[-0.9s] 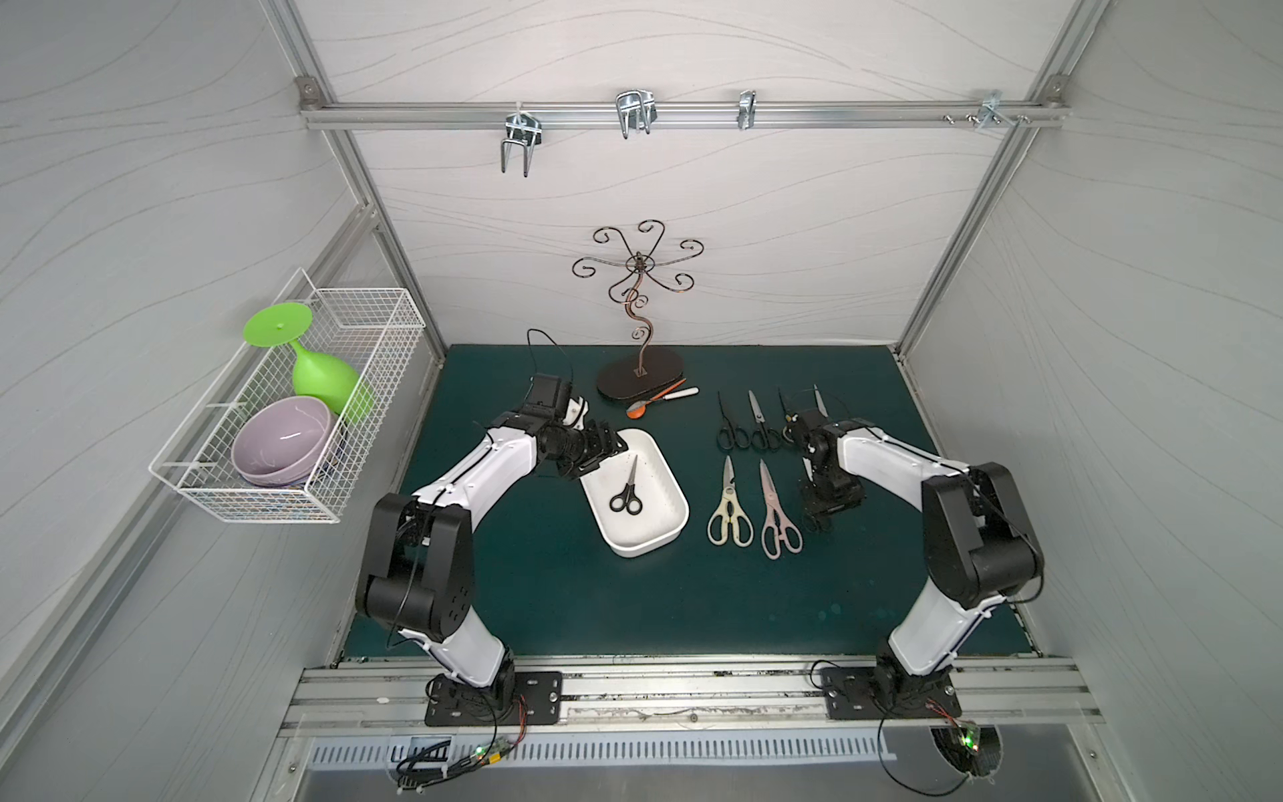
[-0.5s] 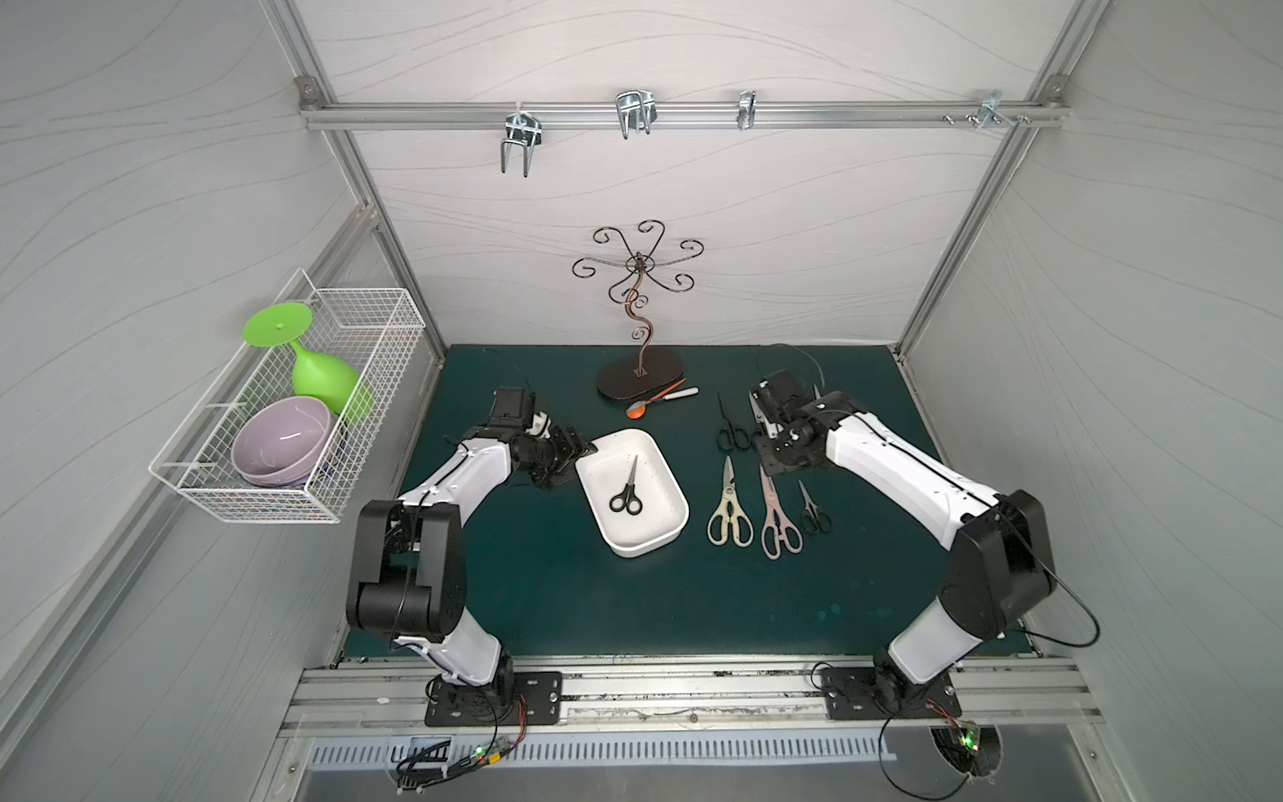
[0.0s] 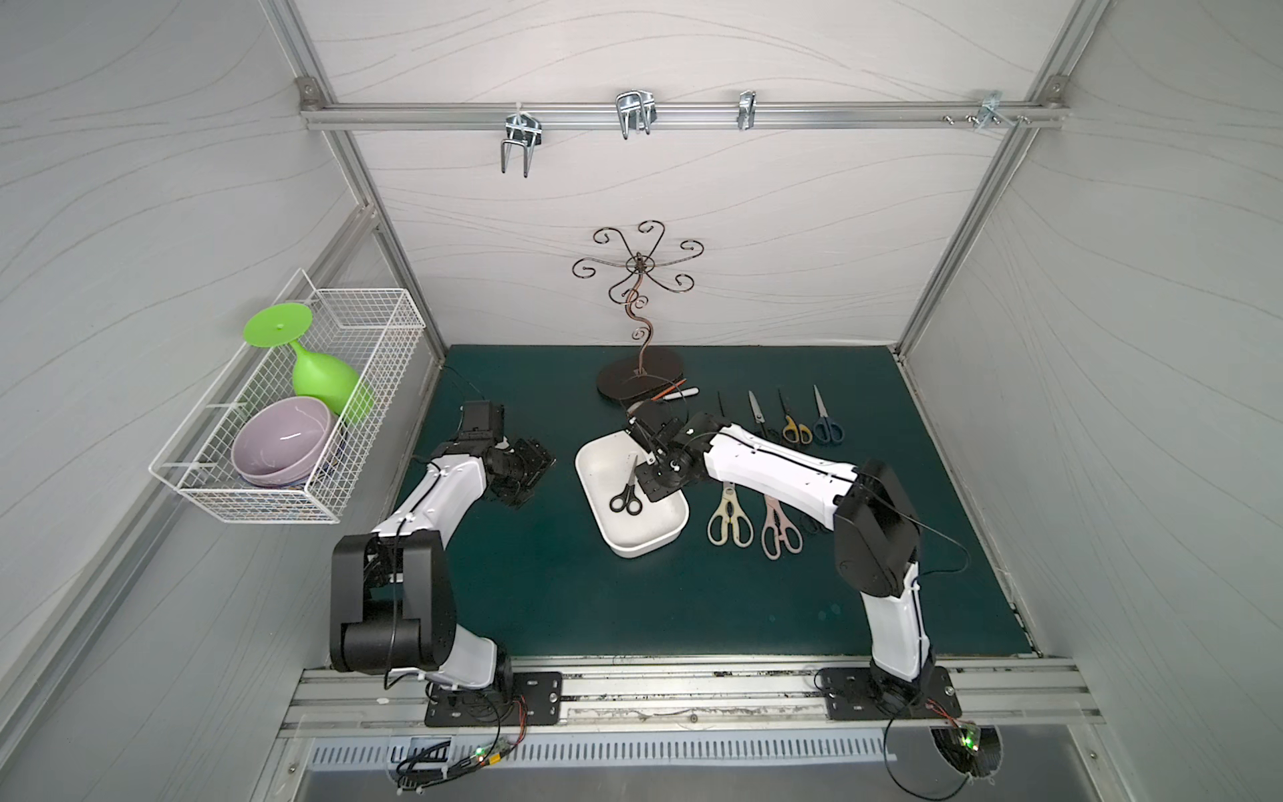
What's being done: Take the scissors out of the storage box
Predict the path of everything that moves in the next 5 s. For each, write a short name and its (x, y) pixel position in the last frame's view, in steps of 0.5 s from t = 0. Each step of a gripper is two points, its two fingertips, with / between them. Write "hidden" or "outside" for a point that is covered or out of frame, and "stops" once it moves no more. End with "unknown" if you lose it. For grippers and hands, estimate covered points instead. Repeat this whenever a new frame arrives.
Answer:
small black-handled scissors: (628, 491) (628, 491) (628, 491) (628, 491) (628, 491) (630, 489) (631, 473) (697, 451) (802, 473) (839, 488) (845, 497)
left gripper: (541, 471)/(551, 459) (541, 471)/(551, 459) (541, 471)/(551, 459) (541, 471)/(551, 459) (541, 471)/(551, 459) (541, 471)/(551, 459) (541, 471)/(551, 459) (549, 465)/(559, 453) (586, 448)/(596, 436) (601, 448)/(611, 437) (605, 449)/(615, 439)
right gripper: (644, 493)/(658, 499) (629, 499)/(644, 508) (619, 504)/(635, 514) (619, 507)/(633, 517) (620, 506)/(631, 514) (622, 507)/(632, 513) (630, 491)/(640, 497) (695, 469)/(705, 473) (800, 490)/(808, 491) (835, 504)/(845, 504) (839, 513)/(849, 512)

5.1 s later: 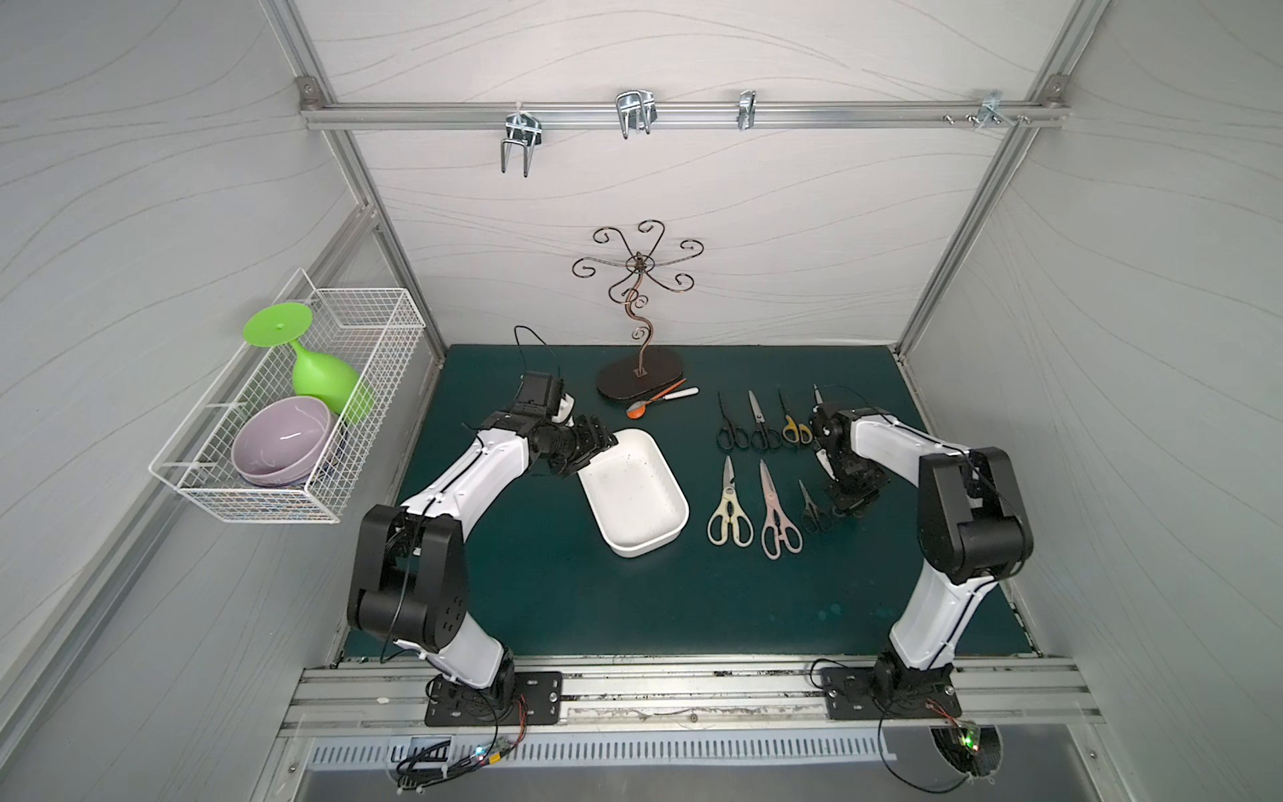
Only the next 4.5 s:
left gripper: (605, 449)/(615, 439) (605, 449)/(615, 439) (605, 449)/(615, 439) (603, 449)/(613, 439) (601, 449)/(613, 439) (594, 448)/(606, 438) (575, 454)/(581, 438) (556, 478)/(552, 448) (540, 487)/(538, 465) (549, 487)/(547, 465)
right gripper: (840, 515)/(850, 513) (841, 510)/(855, 506) (831, 482)/(856, 480) (812, 493)/(840, 496) (826, 501)/(849, 507) (835, 494)/(856, 500) (835, 468)/(849, 466) (841, 487)/(845, 463) (806, 481)/(808, 459) (806, 481)/(808, 459)

